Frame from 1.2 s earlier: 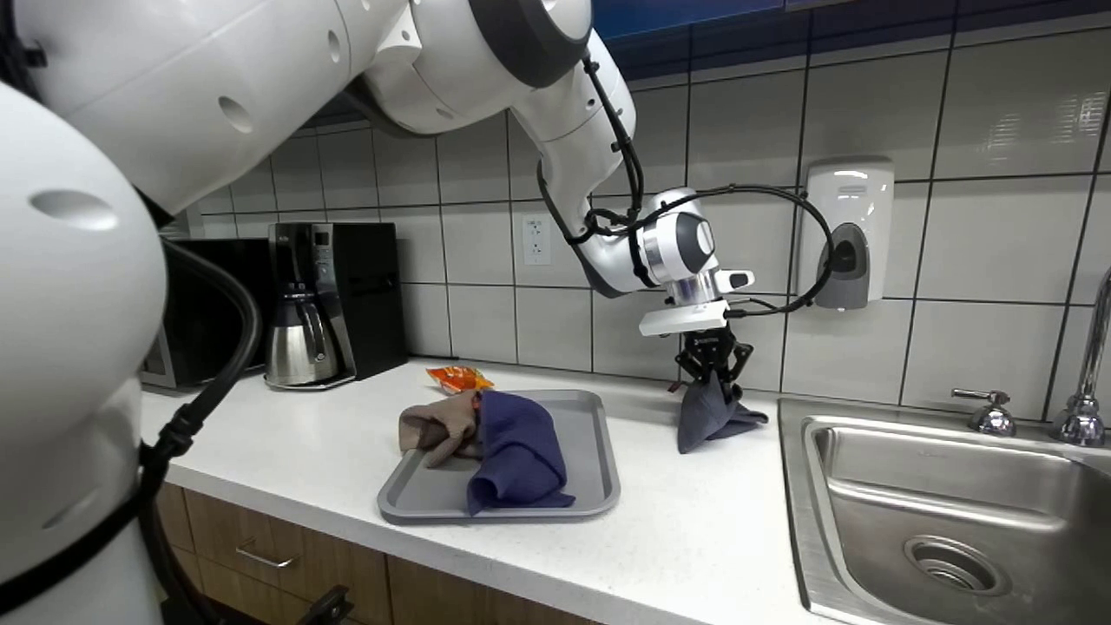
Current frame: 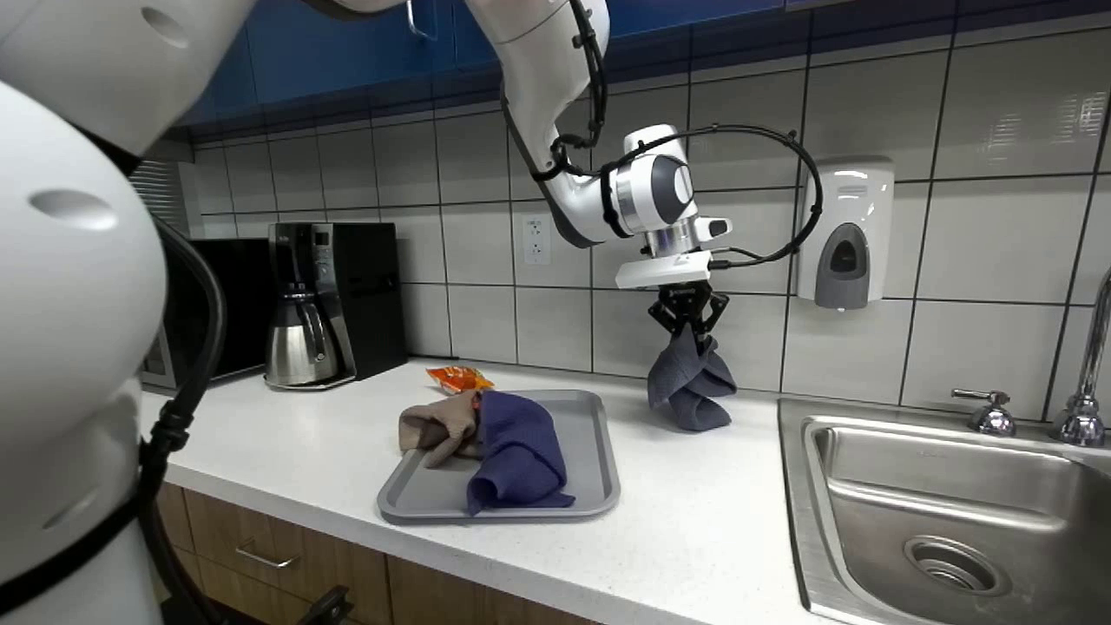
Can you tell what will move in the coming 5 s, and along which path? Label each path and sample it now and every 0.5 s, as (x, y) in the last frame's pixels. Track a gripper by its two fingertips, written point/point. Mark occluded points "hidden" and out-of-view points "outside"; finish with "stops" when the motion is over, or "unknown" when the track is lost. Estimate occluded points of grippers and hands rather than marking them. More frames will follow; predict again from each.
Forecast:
dark gray cloth: (689, 382) (653, 379) (617, 376) (582, 372) (555, 365) (540, 363) (524, 367) (525, 377) (528, 385) stops
gripper: (701, 354)/(697, 355) (671, 349)/(667, 349) (632, 347)/(629, 347) (584, 340)/(581, 340) (553, 331)/(550, 331) (540, 327)/(537, 327) (529, 331)/(526, 331) (533, 355)/(530, 355) (541, 368)/(538, 368) (558, 373)/(551, 374) (577, 369)/(542, 372)

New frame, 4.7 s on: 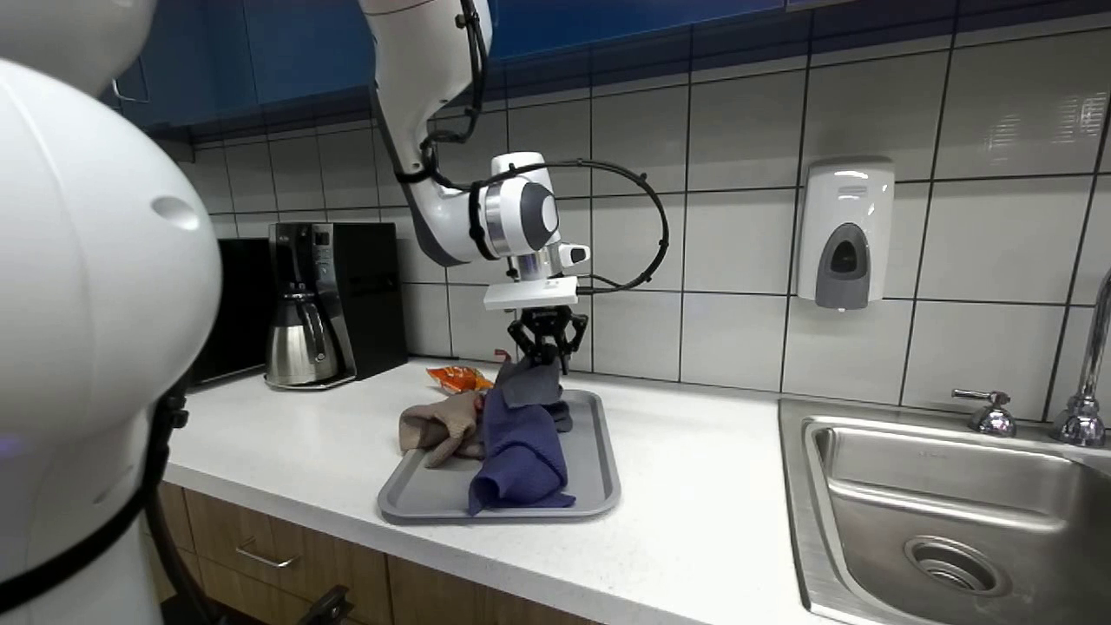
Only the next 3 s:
gripper: (565, 372)/(549, 374) (581, 364)/(537, 369) (585, 349)/(535, 355) (580, 340)/(526, 346) (564, 355)/(507, 359) (539, 373)/(482, 369) (525, 365)/(467, 357)

